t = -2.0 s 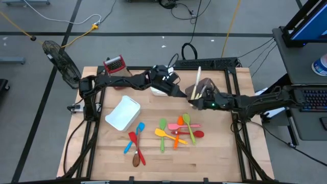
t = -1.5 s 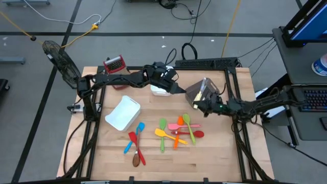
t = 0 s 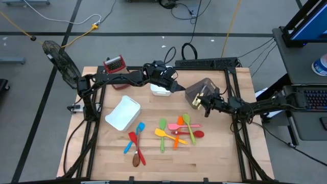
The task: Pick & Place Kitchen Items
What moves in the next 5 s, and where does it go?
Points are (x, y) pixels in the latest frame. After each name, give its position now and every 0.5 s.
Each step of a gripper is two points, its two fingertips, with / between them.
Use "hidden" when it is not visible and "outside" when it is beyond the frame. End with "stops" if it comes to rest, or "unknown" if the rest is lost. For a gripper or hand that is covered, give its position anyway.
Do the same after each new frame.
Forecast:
robot's left gripper: (184, 88)/(185, 89) (184, 88)/(185, 89) (184, 88)/(185, 90) (186, 100)/(187, 102) (173, 114)/(175, 116) (156, 128)/(160, 130) (147, 136)/(147, 141) (147, 133)/(144, 137) (142, 137)/(138, 139) (145, 137)/(141, 140) (145, 135)/(142, 138)
robot's right gripper: (197, 98)/(196, 99) (197, 96)/(196, 100) (199, 93)/(197, 97) (203, 96)/(200, 97) (208, 99)/(206, 100) (209, 104)/(207, 105) stops

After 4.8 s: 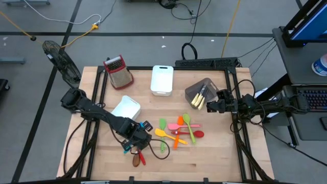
brown wooden spoon: (137, 150) (137, 150) (137, 150) (137, 150) (137, 150) (137, 150) (137, 150) (138, 150) (140, 150) (144, 147) (147, 146)
robot's left gripper: (144, 137)/(141, 140) (144, 135)/(140, 137) (139, 131)/(135, 133) (142, 135)/(138, 137) (140, 135)/(136, 136) (142, 136)/(137, 137) (142, 137)/(138, 138) (144, 137)/(140, 138) (143, 137)/(142, 137) (147, 134)/(146, 134) (146, 134)/(146, 135)

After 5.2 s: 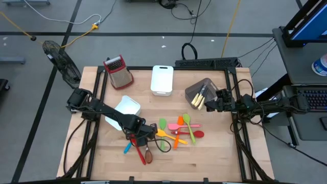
brown wooden spoon: (147, 147) (148, 146) (152, 143) (165, 139) (181, 126) (191, 116) (193, 108) (195, 101) (196, 99) (196, 96) (198, 96)
robot's left gripper: (146, 134)/(146, 135) (147, 134)/(146, 134) (148, 133)/(148, 133) (158, 132)/(157, 133) (173, 128)/(173, 129) (188, 118)/(188, 118) (191, 112)/(191, 112) (191, 115)/(191, 116) (192, 113)/(191, 113) (192, 111)/(192, 111) (193, 110)/(192, 111)
robot's right gripper: (206, 103)/(204, 103) (206, 103)/(204, 103) (206, 103)/(204, 103) (206, 105)/(205, 105) (208, 110)/(206, 110) (209, 112)/(207, 111) (205, 103)/(203, 102) (198, 109)/(193, 103) (195, 111)/(189, 103) (192, 109)/(187, 101) (190, 106)/(189, 104)

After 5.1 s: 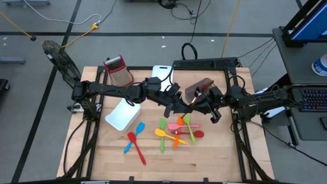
brown wooden spoon: (199, 97) (196, 95) (192, 93) (191, 94) (191, 94) (190, 94) (188, 92) (186, 87) (173, 82) (162, 80) (162, 80)
robot's left gripper: (193, 110)/(192, 111) (193, 106)/(192, 108) (190, 103)/(190, 105) (191, 107)/(191, 109) (191, 105)/(191, 108) (191, 104)/(192, 107) (184, 103)/(187, 110) (168, 89)/(171, 98) (156, 84)/(159, 93) (148, 89)/(150, 98) (147, 91)/(149, 100)
robot's right gripper: (190, 106)/(189, 105) (188, 105)/(188, 104) (185, 104)/(185, 103) (185, 104)/(185, 103) (185, 103)/(184, 103) (185, 105)/(184, 104) (183, 102)/(183, 102) (183, 96)/(183, 96) (170, 94)/(170, 94) (160, 86)/(161, 86) (160, 87)/(161, 87)

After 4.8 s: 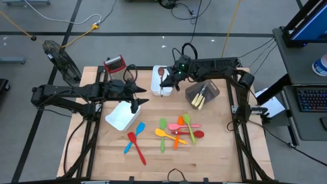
robot's right gripper: (160, 86)/(160, 86) (162, 83)/(162, 84) (162, 82)/(163, 83) (162, 82)/(163, 84) (162, 83)/(163, 85) (162, 82)/(164, 85) (160, 88)/(162, 91) (160, 88)/(162, 91) (160, 89)/(162, 92) (161, 92)/(162, 94) (171, 111)/(171, 111)

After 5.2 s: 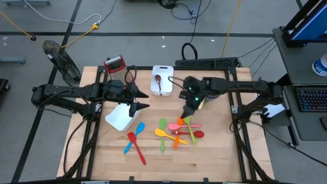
robot's left gripper: (149, 97)/(150, 105) (149, 97)/(150, 105) (149, 97)/(150, 105) (149, 97)/(150, 106) (149, 106)/(147, 115) (140, 110)/(137, 120) (134, 109)/(131, 118) (134, 107)/(132, 116) stops
robot's right gripper: (180, 118)/(181, 116) (197, 124)/(199, 121) (204, 131)/(206, 127) (204, 136)/(206, 133) (198, 135)/(200, 133) (192, 134)/(195, 133) (191, 133)/(194, 132) (189, 133)/(192, 132) (189, 133)/(192, 132) (189, 133)/(190, 132) (186, 130)/(187, 129)

